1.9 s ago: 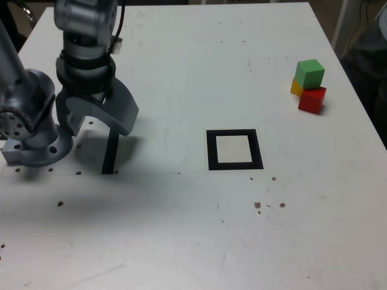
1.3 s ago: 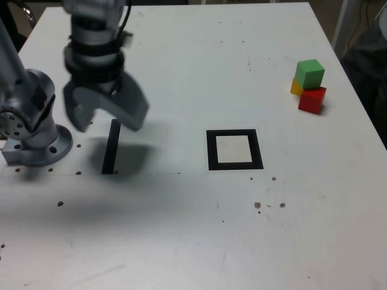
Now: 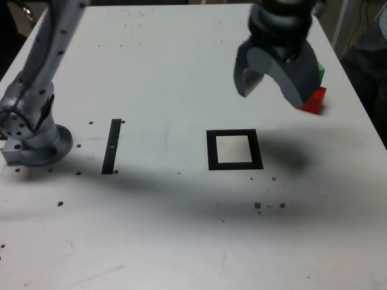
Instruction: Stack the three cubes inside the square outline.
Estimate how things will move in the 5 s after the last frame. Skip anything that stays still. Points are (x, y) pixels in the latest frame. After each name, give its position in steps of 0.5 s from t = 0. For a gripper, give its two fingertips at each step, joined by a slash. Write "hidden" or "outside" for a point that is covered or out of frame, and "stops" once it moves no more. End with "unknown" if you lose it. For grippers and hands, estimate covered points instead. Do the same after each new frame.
green cube: (310, 74) hidden (310, 74) (303, 69) (264, 66) (254, 65) stops
red cube: (312, 99) (312, 99) (312, 99) (312, 99) (312, 99) (312, 99) (312, 99) (310, 98) (312, 98) (298, 89) (275, 89)
gripper: (301, 119)/(254, 91) (353, 131)/(308, 101) (385, 107)/(339, 79) (378, 99)/(336, 72) (341, 92)/(306, 60) (338, 128)/(301, 97) (319, 128)/(286, 103) (314, 126)/(290, 109) (312, 112)/(301, 106) (299, 108)/(292, 104) (274, 102)/(266, 99)

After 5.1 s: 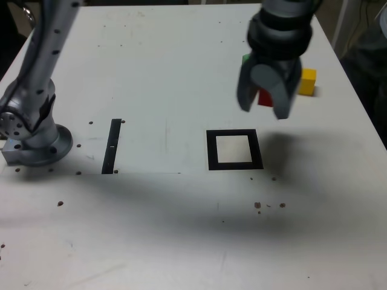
red cube: (270, 91) (214, 120) (229, 134) (236, 138) (235, 139) (235, 143) stops
gripper: (270, 108)/(262, 105) (209, 136)/(202, 133) (226, 151)/(217, 149) (233, 156)/(224, 154) (259, 165)/(222, 154) (267, 163)/(214, 146) (286, 119)/(233, 101) (319, 74)/(267, 60) (327, 69)/(276, 59) (335, 87)/(288, 77) (324, 93)/(284, 83)

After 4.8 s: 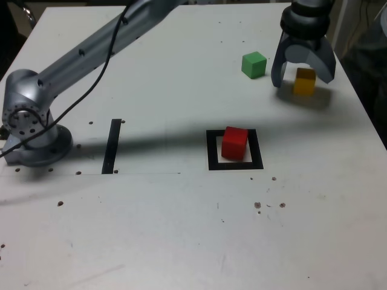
yellow cube: (305, 82) (303, 83) (302, 83) (302, 83) (295, 83) (298, 71) (280, 63) (264, 75) (249, 92) (234, 109) (233, 126)
gripper: (328, 92)/(285, 81) (319, 99)/(281, 88) (321, 102)/(288, 93) (325, 95)/(293, 86) (303, 94)/(287, 89) (296, 82)/(291, 81) (284, 71)/(279, 70) (253, 103)/(247, 101) (237, 115)/(231, 113) (230, 119)/(224, 117) (230, 136)/(224, 134)

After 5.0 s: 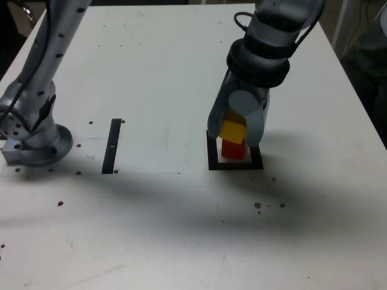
gripper: (230, 136)/(224, 134) (266, 149)/(220, 130) (270, 139)/(217, 119) (278, 92)/(224, 77) (277, 51)/(230, 41) (278, 59)/(236, 48) (275, 73)/(237, 62) (277, 77)/(240, 66) (269, 77)/(242, 69) (258, 77)/(238, 71) (247, 75)/(240, 73)

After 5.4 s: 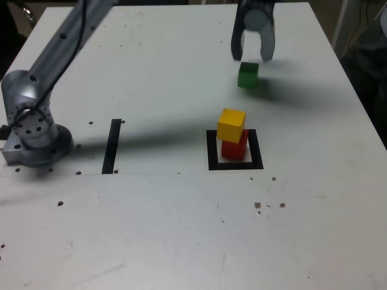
green cube: (248, 76) (249, 76) (249, 76) (249, 76) (249, 76) (245, 76) (244, 64) (252, 50) (238, 76) (232, 100) (234, 106)
gripper: (253, 61)/(246, 59) (277, 58)/(232, 48) (276, 65)/(231, 52) (276, 86)/(235, 73) (257, 89)/(235, 81) (243, 84)/(238, 82) (239, 80)/(234, 78) (255, 53)/(249, 52) (233, 87)/(227, 84) (224, 111)/(218, 108) (247, 126)/(225, 117)

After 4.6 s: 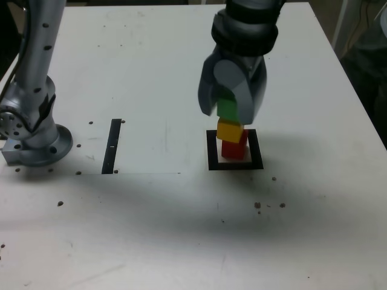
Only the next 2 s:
gripper: (226, 114)/(219, 112) (258, 130)/(223, 115) (271, 135)/(217, 111) (233, 97)/(175, 76) (172, 117)/(117, 102)

